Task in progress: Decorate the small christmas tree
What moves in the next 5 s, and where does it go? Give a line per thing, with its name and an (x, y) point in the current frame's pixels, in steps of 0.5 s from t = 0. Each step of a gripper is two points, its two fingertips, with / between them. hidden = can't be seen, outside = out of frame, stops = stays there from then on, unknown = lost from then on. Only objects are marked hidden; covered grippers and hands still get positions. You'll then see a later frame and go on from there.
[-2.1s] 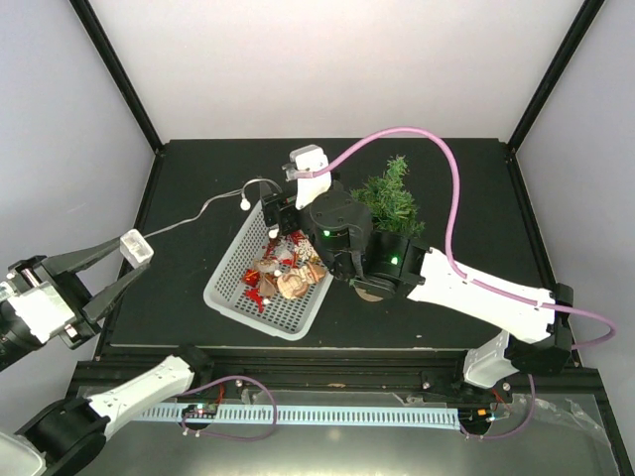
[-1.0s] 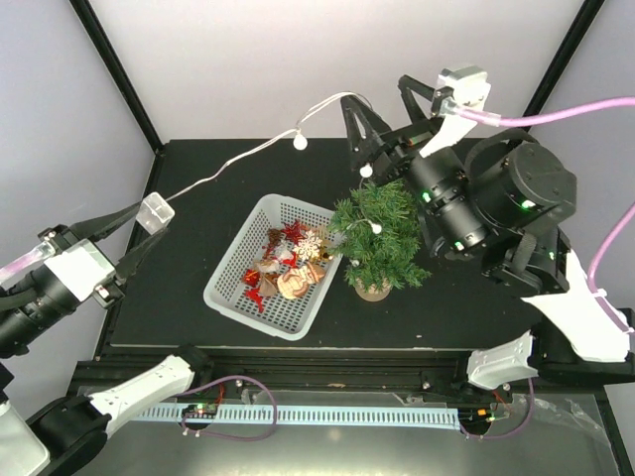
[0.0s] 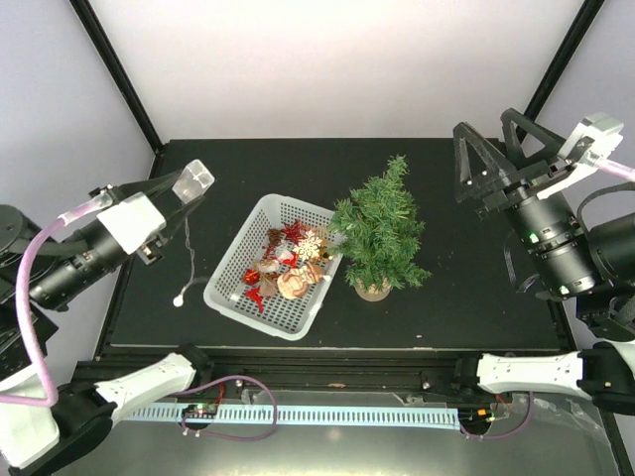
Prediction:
white bulb string lights: (198, 258) (197, 239) (189, 244) (185, 248) (184, 250) (211, 244) (269, 238) (324, 224) (346, 243) (363, 261) (366, 266)
robot's left gripper: (188, 173)/(203, 191) (175, 152)/(192, 171) (153, 152)/(173, 173) (151, 155)/(170, 175) (146, 162)/(166, 183) (155, 162)/(176, 185) (205, 149)/(223, 172) (256, 144)/(269, 164) (283, 167)/(292, 183) (296, 204)/(304, 218) (307, 217)/(314, 230)
robot's right gripper: (457, 125)/(504, 112) (362, 190)/(405, 161) (281, 261)/(309, 219) (222, 298)/(245, 257) (204, 297)/(219, 272) (262, 274)/(262, 274) (323, 259)/(323, 259) (390, 240)/(390, 240) (418, 243)/(418, 243) (417, 266)/(417, 266) (420, 269)/(420, 269)

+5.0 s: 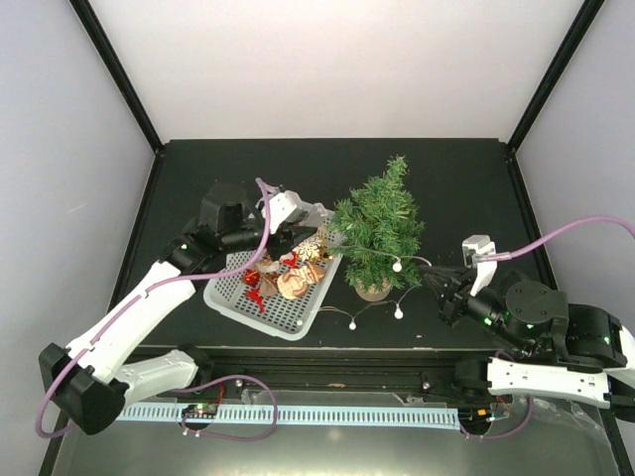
white bulb string lights: (366, 267) (369, 268) (371, 266) (373, 264) (376, 283) (384, 283) (368, 288) (365, 289) (363, 289) (357, 289) (356, 289)
red star tree topper: hidden hidden hidden (295, 232) (295, 232) (295, 232) (295, 232) (295, 232) (293, 230) (282, 226) (280, 226)
cream snowflake ornament: (309, 246) (309, 246) (309, 246) (309, 246) (309, 246) (309, 246) (309, 246) (309, 246) (307, 244) (298, 239) (295, 238)
robot's left gripper: (308, 217)/(315, 229) (316, 220)/(323, 231) (316, 215)/(323, 226) (322, 205)/(330, 216) (320, 202)/(333, 218) (307, 195)/(324, 215) (294, 193)/(315, 221) (279, 203)/(301, 235) (251, 229)/(267, 247) (239, 223)/(256, 239) (239, 210)/(259, 229)
robot's right gripper: (420, 269)/(420, 269) (428, 272)/(428, 272) (433, 275)/(433, 275) (440, 277)/(440, 277) (443, 276)/(443, 276) (459, 269)/(459, 269) (455, 269)/(459, 269) (447, 268)/(466, 270) (427, 271)/(447, 270) (349, 318)/(361, 303) (316, 337)/(329, 317)

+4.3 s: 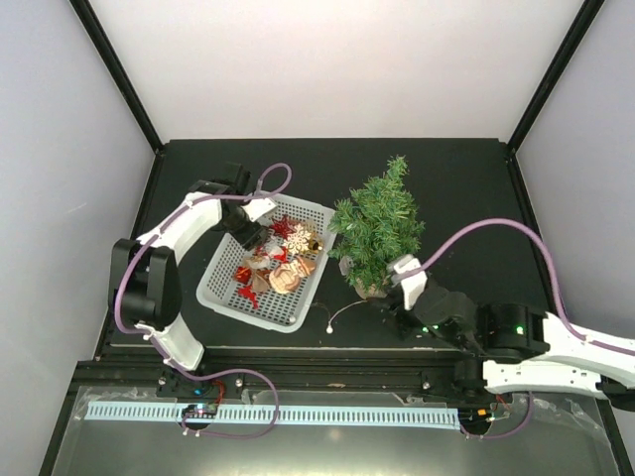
white bulb string lights: (357, 289) (356, 289) (356, 289) (355, 289) (355, 289) (354, 285) (372, 283) (413, 262) (436, 232) (427, 214) (401, 202)
robot's left gripper: (243, 228)/(259, 245) (240, 219)/(258, 236) (236, 199)/(259, 223) (237, 206)/(260, 233) (240, 213)/(262, 241) (238, 217)/(261, 244) (238, 223)/(261, 250) (239, 226)/(262, 252) (240, 227)/(263, 253) stops
robot's right gripper: (368, 300)/(382, 289) (323, 334)/(335, 315) (309, 330)/(323, 311) (309, 312)/(323, 298) (310, 305)/(310, 305) (320, 287)/(320, 287) (388, 264)/(388, 264) (473, 191)/(473, 191) (521, 141)/(521, 141) (486, 79)/(486, 79) (421, 60)/(421, 60)

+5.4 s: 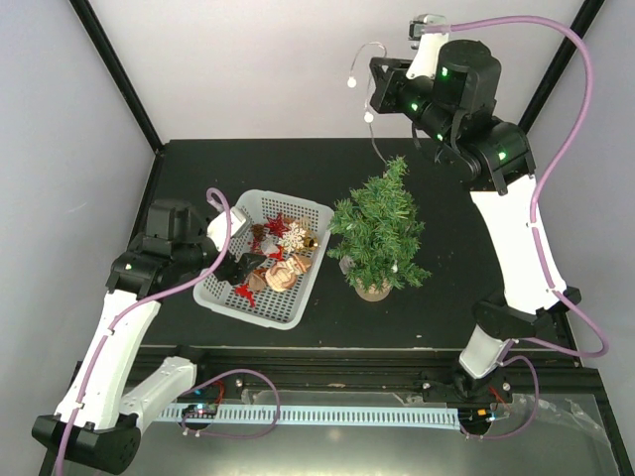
white bulb string lights: (377, 190) (369, 198) (361, 206) (365, 223) (372, 231) (379, 233) (381, 233) (382, 233) (383, 231) (382, 227) (381, 223)
robot's right gripper: (376, 62)/(376, 62) (339, 66)/(339, 66) (309, 113)/(309, 113) (351, 174)/(351, 174) (380, 207)/(380, 207) (413, 221)/(413, 221) (431, 215)/(432, 215) (434, 210)/(438, 210) (437, 199)/(444, 200) (433, 172)/(447, 177) (425, 154)/(442, 162)

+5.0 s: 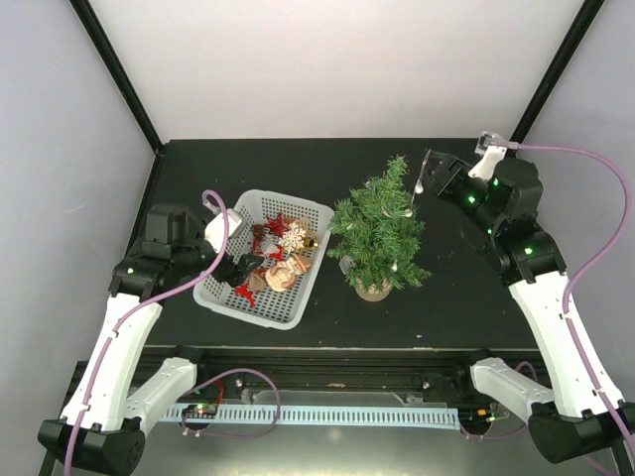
robot's left gripper: (236, 234)/(262, 260) (237, 234)/(263, 260) (236, 234)/(262, 261) (235, 234)/(262, 261) (236, 234)/(262, 261) (228, 229)/(256, 257) (218, 235)/(247, 263) (220, 227)/(248, 253) (249, 190)/(263, 211) (268, 203)/(268, 219) (275, 213)/(273, 230)
robot's right gripper: (425, 154)/(441, 161) (428, 139)/(444, 151) (421, 169)/(437, 183) (420, 172)/(436, 184) (438, 181)/(458, 191) (432, 203)/(452, 203) (430, 241)/(448, 239) (418, 260)/(437, 261) (408, 248)/(427, 252) (404, 246)/(423, 250) (401, 248)/(419, 252)

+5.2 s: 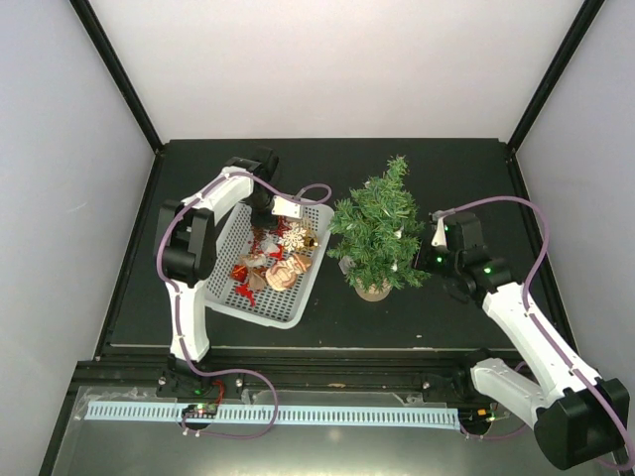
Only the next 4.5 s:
red star tree topper: (278, 226) (279, 227) (279, 225) (276, 218) (270, 218) (265, 218) (274, 204) (276, 189) (273, 184) (273, 197)
cream snowflake ornament: (293, 237) (294, 238) (298, 233) (294, 226) (285, 230) (277, 234) stops
robot's left gripper: (276, 218)/(274, 230) (276, 223)/(276, 224) (274, 224)/(274, 225) (269, 218)/(269, 218) (255, 213)/(255, 213) (254, 221)/(254, 222) (264, 205)/(264, 205) (268, 195)/(268, 196) (268, 188)/(268, 188) (264, 204)/(264, 204)
robot's right gripper: (399, 248)/(418, 252) (399, 250)/(417, 253) (399, 252)/(417, 256) (401, 250)/(418, 253) (402, 252)/(420, 256) (407, 252)/(423, 255) (424, 229)/(442, 226) (422, 211)/(437, 199) (343, 219)/(353, 200) (302, 221)/(314, 202)

